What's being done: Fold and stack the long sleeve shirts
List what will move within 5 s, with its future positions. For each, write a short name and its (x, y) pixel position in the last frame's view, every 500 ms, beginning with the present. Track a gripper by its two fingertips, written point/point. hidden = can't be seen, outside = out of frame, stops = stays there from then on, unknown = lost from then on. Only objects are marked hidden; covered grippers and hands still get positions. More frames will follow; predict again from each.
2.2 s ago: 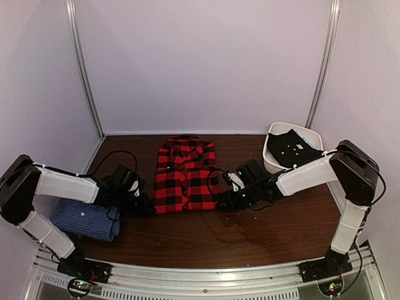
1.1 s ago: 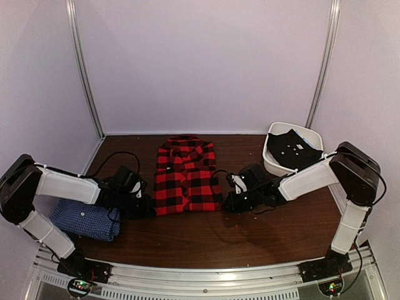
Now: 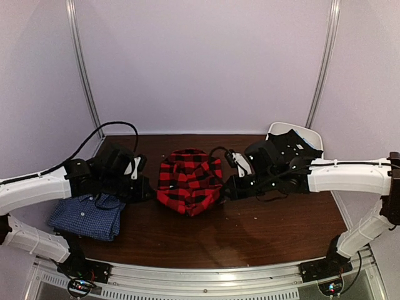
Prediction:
red and black plaid shirt: (190, 181) (189, 171) (191, 187) (193, 204) (195, 200) (196, 197) stops
robot's left gripper: (155, 195)/(155, 195) (166, 159)/(167, 159) (168, 177)/(168, 177) (165, 185)/(165, 185) (162, 180)/(163, 179) (163, 176)/(167, 174) (161, 172)/(168, 170) (176, 179)/(181, 178) (176, 177)/(179, 176) (175, 175)/(179, 173) (166, 170)/(174, 168)
robot's right gripper: (221, 191)/(221, 191) (213, 155)/(213, 155) (214, 171)/(214, 171) (220, 176)/(220, 176) (226, 171)/(226, 171) (230, 172)/(230, 172) (222, 169)/(230, 169) (208, 175)/(213, 175) (210, 175)/(217, 174) (210, 169)/(218, 168) (216, 200)/(224, 198)

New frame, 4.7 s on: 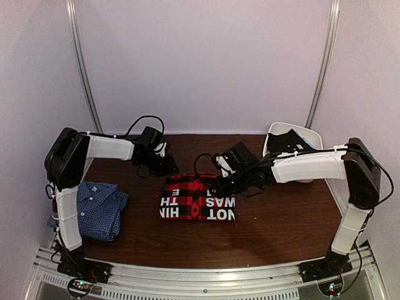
red and black plaid shirt: (198, 197) (198, 197) (198, 197) (198, 197) (198, 197) (192, 199) (185, 201) (174, 189) (164, 181) (164, 179) (168, 179)
robot's left gripper: (172, 173)/(178, 171) (161, 188)/(169, 185) (161, 205)/(169, 202) (165, 205)/(172, 203) (170, 205)/(171, 204) (160, 205)/(161, 204) (155, 205)/(155, 205) (152, 179)/(152, 179) (167, 158)/(167, 158) (169, 158)/(170, 158) (174, 158)/(175, 158)
robot's right gripper: (211, 191)/(219, 189) (217, 203)/(225, 201) (219, 206)/(227, 204) (220, 206)/(229, 205) (221, 206)/(230, 204) (223, 199)/(228, 198) (217, 204)/(221, 204) (200, 201)/(204, 201) (171, 198)/(175, 198) (166, 198)/(172, 200) (179, 197)/(182, 198)

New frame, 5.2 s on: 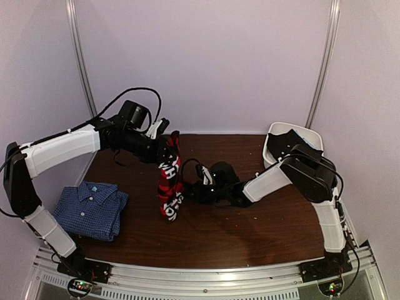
red and black plaid shirt: (171, 180) (172, 179) (176, 178) (182, 178) (213, 193) (217, 193) (217, 193) (218, 193) (220, 190) (225, 202) (227, 210)
robot's left gripper: (175, 159)/(176, 159) (178, 160)/(179, 160) (189, 162)/(189, 162) (193, 163)/(193, 163) (239, 174)/(245, 174) (225, 174)/(236, 173) (178, 188)/(189, 185) (181, 194)/(191, 190) (195, 191)/(196, 191) (194, 195)/(196, 195) (186, 200)/(193, 199)
robot's right gripper: (184, 194)/(185, 194) (177, 189)/(178, 189) (178, 186)/(181, 188) (199, 160)/(203, 163) (238, 143)/(246, 148) (247, 166)/(259, 169) (244, 187)/(257, 188) (244, 195)/(256, 195) (243, 197)/(247, 197) (251, 205)/(252, 205) (257, 206)/(266, 206)

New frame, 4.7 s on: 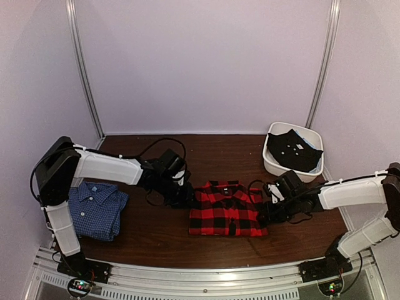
red and black plaid shirt: (227, 210) (227, 210) (227, 210) (229, 210) (238, 212) (250, 215) stops
blue checked shirt stack: (89, 212) (89, 212) (89, 212) (89, 212) (89, 212) (89, 212) (89, 212) (89, 212) (89, 211) (101, 201) (126, 184)
robot's left gripper: (190, 206)/(198, 205) (189, 195)/(194, 194) (192, 196)/(196, 196) (192, 192)/(197, 192) (176, 184)/(182, 183) (153, 193)/(160, 192) (125, 199)/(139, 197) (107, 209)/(126, 206) (106, 213)/(122, 213) (114, 206)/(116, 206) (149, 182)/(151, 182)
robot's right gripper: (256, 218)/(263, 218) (246, 192)/(255, 192) (213, 186)/(220, 186) (214, 198)/(222, 197) (230, 199)/(237, 198) (249, 201)/(256, 201) (239, 180)/(259, 179) (235, 168)/(254, 168) (238, 159)/(256, 160) (244, 153)/(261, 155) (249, 147)/(266, 150)

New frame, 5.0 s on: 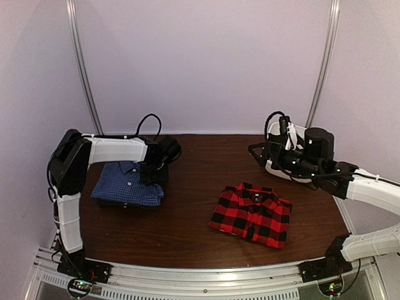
red and black plaid shirt: (252, 216) (252, 216) (252, 216) (252, 216) (252, 216) (252, 216) (252, 216) (252, 216) (252, 216) (255, 215) (258, 208)
blue checked shirt stack: (129, 182) (163, 175) (189, 170) (194, 168) stops
robot's left gripper: (153, 180)/(155, 180) (194, 174)/(196, 174) (213, 169)/(216, 168) (221, 163)/(233, 157) (233, 161)/(243, 155) (225, 157)/(236, 154) (209, 201)/(220, 202) (210, 205)/(222, 206) (219, 209)/(226, 211) (230, 208)/(231, 208) (235, 206)/(235, 206)
robot's right gripper: (249, 147)/(266, 150) (254, 149)/(272, 150) (254, 159)/(272, 159) (258, 173)/(278, 172) (262, 178)/(283, 180) (273, 196)/(293, 202) (277, 209)/(295, 218) (276, 210)/(291, 219) (274, 212)/(282, 218) (283, 213)/(283, 213) (287, 205)/(287, 205)

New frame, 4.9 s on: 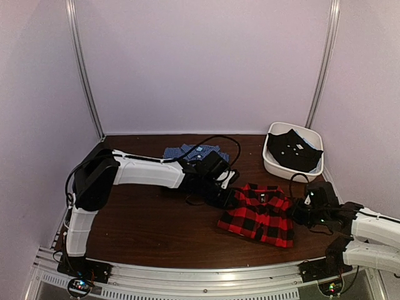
red and black plaid shirt: (259, 215) (254, 189) (232, 162) (201, 154) (194, 160) (194, 163) (194, 163) (194, 163) (195, 163) (196, 162) (206, 154)
blue checked shirt stack: (194, 168) (194, 168) (194, 168) (194, 168) (194, 168) (194, 168) (194, 168) (194, 168) (195, 168) (196, 168) (207, 161)
robot's left gripper: (234, 208)/(234, 208) (240, 187)/(241, 187) (208, 152)/(209, 152) (174, 143)/(174, 143) (168, 159)/(169, 158) (160, 169)/(167, 167) (148, 157)/(165, 152) (123, 160)/(143, 153) (113, 156)/(134, 148) stops
robot's right gripper: (286, 211)/(286, 211) (286, 186)/(286, 186) (258, 152)/(258, 152) (222, 146)/(222, 146) (222, 160)/(222, 160) (223, 160)/(233, 162) (206, 145)/(227, 145) (164, 178)/(185, 173) (145, 197)/(164, 193) (146, 193)/(164, 192) (160, 179)/(177, 180)

